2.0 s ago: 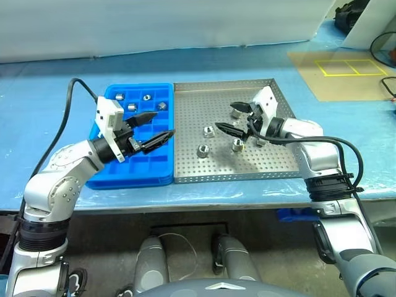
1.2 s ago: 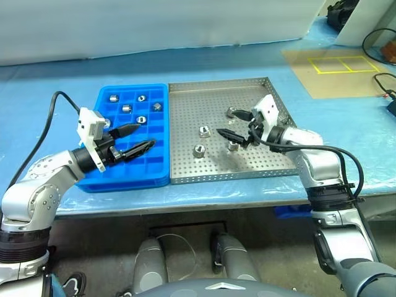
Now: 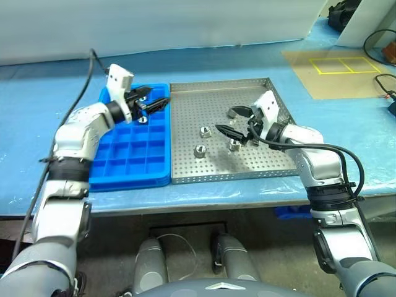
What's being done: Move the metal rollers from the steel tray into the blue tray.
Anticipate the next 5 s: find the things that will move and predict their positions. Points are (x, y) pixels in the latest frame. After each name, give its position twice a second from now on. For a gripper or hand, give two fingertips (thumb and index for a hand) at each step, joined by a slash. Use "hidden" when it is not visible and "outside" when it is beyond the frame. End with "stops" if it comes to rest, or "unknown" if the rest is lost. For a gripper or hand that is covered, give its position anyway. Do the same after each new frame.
metal roller: (205, 132) (202, 132) (204, 133) (200, 131) (197, 130) (193, 119) (160, 147) (118, 136) (90, 142) (101, 140) (114, 147)
metal roller: (200, 151) (197, 152) (199, 152) (198, 153) (197, 153) (197, 153) (196, 154) (205, 154) (212, 155) stops
metal roller: (235, 145) (232, 145) (233, 145) (232, 145) (231, 145) (231, 145) (231, 146) (240, 148) (248, 150) stops
left gripper: (153, 88)/(170, 99) (181, 110)/(196, 118) (196, 119)/(212, 129) (197, 122)/(209, 130) (198, 126)/(206, 132) (194, 115)/(204, 124) (168, 141)/(170, 157) (121, 129)/(131, 142) (92, 135)/(104, 144) (102, 134)/(114, 143) (100, 125)/(121, 136)
right gripper: (230, 108)/(215, 126) (240, 110)/(222, 127) (244, 113)/(223, 129) (245, 115)/(224, 129) (246, 116)/(225, 130) (243, 110)/(222, 124) (218, 108)/(202, 127) (168, 101)/(160, 121) (168, 106)/(161, 126) (171, 105)/(163, 126) (176, 106)/(166, 127)

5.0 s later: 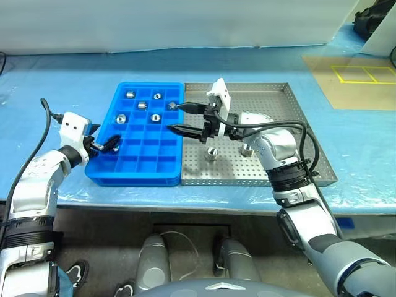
metal roller: (114, 147) hidden (97, 155) (95, 158) (92, 162) (91, 165) hidden hidden hidden hidden (107, 153)
metal roller: (211, 154) (205, 154) (196, 154) (195, 153) (192, 155) (192, 156) (169, 134) (148, 126) (137, 129) (127, 136) (131, 136)
metal roller: (247, 150) (241, 148) (231, 146) (229, 146) (226, 146) (224, 147) (224, 147) (232, 148) (237, 149) (241, 150) (241, 150)
metal roller: hidden (264, 144) (255, 140) (253, 139) (250, 139) (248, 139) hidden hidden hidden hidden hidden
left gripper: (100, 125)/(121, 136) (169, 113)/(180, 130) (196, 130)/(202, 148) (199, 139)/(202, 157) (195, 147)/(196, 167) (194, 150)/(195, 164) (172, 129)/(176, 140) (149, 121)/(155, 132) (136, 124)/(145, 133) (124, 124)/(139, 135) (150, 95)/(167, 109)
right gripper: (176, 106)/(166, 127) (200, 100)/(187, 120) (231, 114)/(215, 131) (238, 116)/(220, 131) (241, 117)/(221, 130) (241, 114)/(221, 127) (222, 108)/(204, 122) (204, 107)/(189, 124) (198, 110)/(184, 127) (194, 111)/(181, 129) (202, 106)/(187, 124)

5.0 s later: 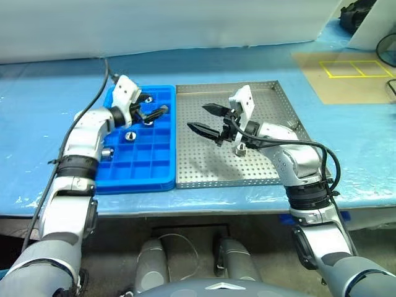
metal roller: (107, 153) (97, 159) (75, 175) (59, 188) (57, 190) (57, 190) (58, 189) (64, 185) (70, 180) stops
metal roller: (131, 136) (118, 141) (97, 153) (82, 162) (80, 164) (79, 164) (80, 163) (86, 159) (92, 155) stops
metal roller: (241, 150) (231, 147) (215, 146) (202, 145) (189, 140) (183, 134) (181, 127) (191, 121) (199, 126) (210, 131) (211, 131)
metal roller: hidden hidden (227, 133) (221, 132) (219, 132) (219, 132) (220, 132) (224, 134) (229, 135) stops
left gripper: (150, 95)/(167, 109) (203, 110)/(215, 125) (215, 124)/(226, 140) (212, 131)/(222, 147) (200, 126)/(210, 142) (195, 120)/(205, 136) (194, 113)/(205, 127) (203, 107)/(211, 112) (217, 109)/(219, 115) (230, 115)/(232, 120) (232, 116)/(234, 121)
right gripper: (202, 106)/(187, 124) (233, 106)/(213, 119) (248, 111)/(225, 122) (256, 113)/(231, 123) (253, 112)/(229, 123) (249, 111)/(226, 123) (245, 111)/(222, 123) (235, 114)/(214, 129) (224, 120)/(206, 140) (221, 120)/(203, 139) (218, 121)/(200, 138)

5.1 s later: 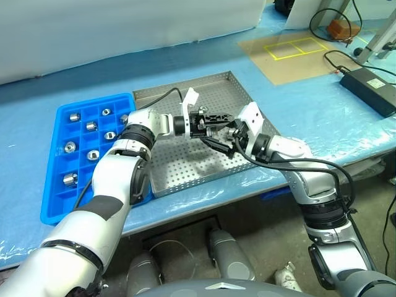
metal roller: (71, 179) (71, 179) (71, 179) (73, 177) (77, 174) (78, 173) (79, 172) (79, 173) (79, 173) hidden hidden
metal roller: (93, 155) (94, 155) (93, 155) hidden hidden hidden hidden hidden (102, 151) (110, 147) (119, 142)
metal roller: (212, 131) (209, 130) (207, 129) (207, 134) (209, 141) (210, 150) (211, 153) (211, 153) (210, 152) (186, 148) (155, 142)
left gripper: (233, 116)/(235, 121) (229, 113)/(230, 118) (229, 114)/(230, 118) (215, 111)/(220, 120) (198, 110)/(207, 124) (195, 111)/(205, 124) (199, 120)/(208, 135) (206, 132)/(214, 149) (213, 144)/(220, 163) (188, 141)/(195, 156) (156, 137)/(165, 149)
right gripper: (218, 121)/(200, 137) (211, 124)/(201, 135) (210, 124)/(199, 134) (209, 129)/(200, 138) (210, 135)/(202, 145) (217, 140)/(207, 153) (225, 137)/(212, 151) (232, 132)/(218, 144) (239, 127)/(225, 137) (221, 128)/(209, 141) (200, 127)/(192, 143)

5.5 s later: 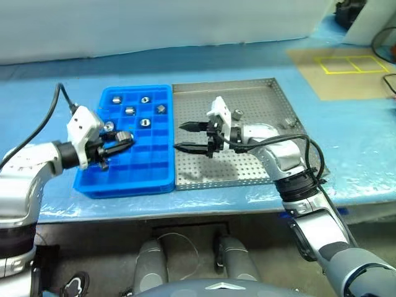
metal roller: (128, 137) (135, 135) (133, 135) (130, 135) hidden hidden hidden (119, 138) stops
metal roller: (124, 137) (120, 162) (119, 170) (121, 174) (118, 175) (118, 174) (118, 174) (112, 177) stops
metal roller: hidden hidden hidden hidden hidden hidden (261, 141) (256, 139) (253, 141) (246, 144) (239, 144)
left gripper: (124, 132)/(135, 142) (120, 156)/(131, 166) (122, 150)/(133, 161) (141, 128)/(152, 143) (162, 124)/(174, 139) (166, 125)/(178, 140) (168, 127)/(180, 142) (173, 132)/(185, 147) stops
right gripper: (179, 127)/(174, 146) (169, 133)/(165, 154) (172, 128)/(167, 149) (195, 112)/(185, 127) (226, 95)/(211, 103) (231, 103)/(219, 111) (251, 86)/(237, 90) (285, 103)/(270, 110) (263, 124)/(249, 135) (249, 131)/(236, 142) (241, 135)/(232, 140)

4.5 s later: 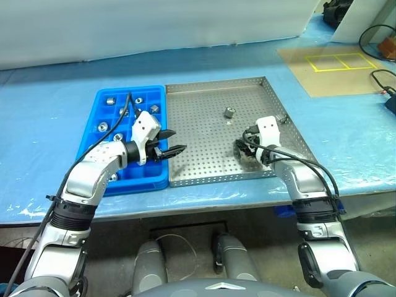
metal roller: hidden hidden hidden hidden (113, 147) (113, 147) (112, 147) hidden (103, 150) stops
metal roller: (118, 138) (118, 138) (116, 139) (119, 136) (132, 132) (133, 132) (133, 132) hidden hidden hidden hidden
metal roller: (112, 177) (111, 177) (110, 178) (113, 176) (124, 170) (122, 169) (119, 170) (114, 173) (114, 174) hidden hidden
metal roller: (246, 144) (239, 144) (226, 128) (165, 116) (152, 122) (162, 128) (166, 134) (161, 134) stops
left gripper: (176, 132)/(187, 147) (176, 133)/(187, 147) (174, 140)/(184, 156) (134, 127)/(146, 147) (101, 130)/(119, 144) (120, 126)/(136, 140) (138, 125)/(152, 140) (155, 128)/(167, 143) (162, 132)/(174, 148) (166, 133)/(178, 149) (170, 134)/(183, 149)
right gripper: (249, 131)/(236, 142) (241, 135)/(232, 140) (228, 124)/(218, 131) (164, 111)/(154, 124) (153, 118)/(142, 130) (160, 109)/(149, 121) (179, 100)/(166, 110) (219, 92)/(203, 96) (235, 93)/(218, 95) (241, 99)/(226, 101) (239, 103)/(226, 106)
human hand: outside outside outside outside outside outside outside (0, 152)/(9, 142) (0, 149)/(38, 148) (0, 160)/(50, 166) (1, 165)/(51, 176)

